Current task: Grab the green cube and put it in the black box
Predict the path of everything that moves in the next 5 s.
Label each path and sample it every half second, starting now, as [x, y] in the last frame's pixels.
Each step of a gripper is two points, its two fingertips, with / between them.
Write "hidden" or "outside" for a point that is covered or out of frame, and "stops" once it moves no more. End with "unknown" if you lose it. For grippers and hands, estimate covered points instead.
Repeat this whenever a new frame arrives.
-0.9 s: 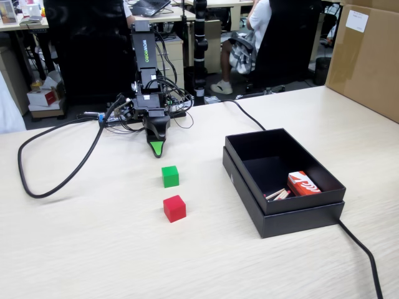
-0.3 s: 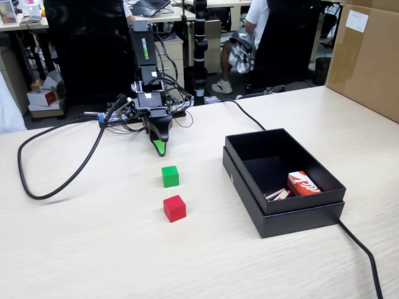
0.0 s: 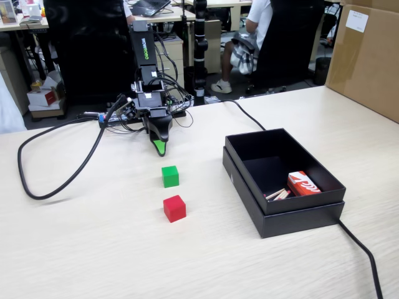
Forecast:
green cube: [170, 176] [170, 176] [170, 176] [170, 176] [170, 175] [183, 163] [238, 127] [252, 154] [251, 162] [254, 168] [255, 169]
black robot gripper: [161, 155]/[165, 140] [163, 147]/[168, 143] [167, 159]/[172, 164] [168, 169]/[170, 180] [168, 173]/[170, 186] [181, 165]/[185, 173] [233, 134]/[248, 132] [248, 158]/[262, 155] [247, 165]/[260, 164] [247, 164]/[270, 158] [231, 128]/[256, 111]

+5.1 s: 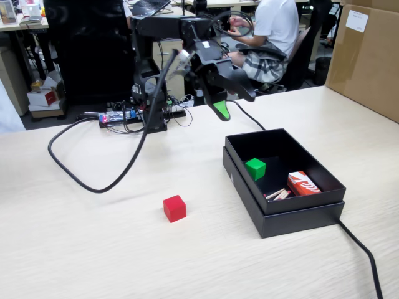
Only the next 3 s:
black robot gripper: [226, 120]/[252, 100] [175, 119]/[187, 103] [157, 138]/[160, 128] [156, 155]/[158, 139] stops

